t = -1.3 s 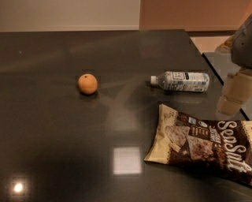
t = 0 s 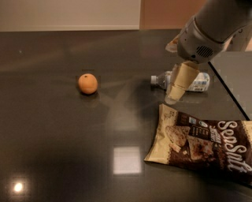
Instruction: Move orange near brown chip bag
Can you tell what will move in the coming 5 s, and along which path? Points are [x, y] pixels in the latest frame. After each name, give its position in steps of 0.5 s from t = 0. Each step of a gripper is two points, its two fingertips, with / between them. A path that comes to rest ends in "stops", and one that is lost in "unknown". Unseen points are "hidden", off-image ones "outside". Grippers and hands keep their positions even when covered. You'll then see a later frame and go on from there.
orange: [88, 84] [88, 84] [88, 84] [88, 84] [88, 84] [88, 84] [88, 84] [88, 84] [90, 83] [99, 83] [116, 84]
robot gripper: [170, 101]/[168, 48] [144, 94]/[147, 47] [125, 93]/[130, 50] [111, 96]/[115, 57] [102, 101]/[105, 63] [95, 103]/[98, 65] [89, 103]/[92, 66] [86, 98]/[88, 73] [88, 95]/[89, 75] [96, 94]/[98, 75] [114, 96]/[114, 75]

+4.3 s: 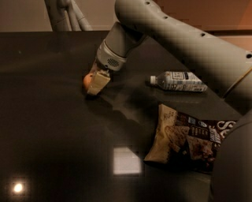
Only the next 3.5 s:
orange: [93, 82] [110, 84] [127, 85] [139, 97] [146, 112] [145, 115] [144, 116] [143, 116]
robot gripper: [91, 94]/[92, 75] [108, 95]/[108, 75] [126, 97]/[125, 76] [139, 109]/[136, 86] [146, 125]/[143, 101] [145, 128]/[141, 104] [144, 129]/[140, 105] [143, 129]/[140, 105]

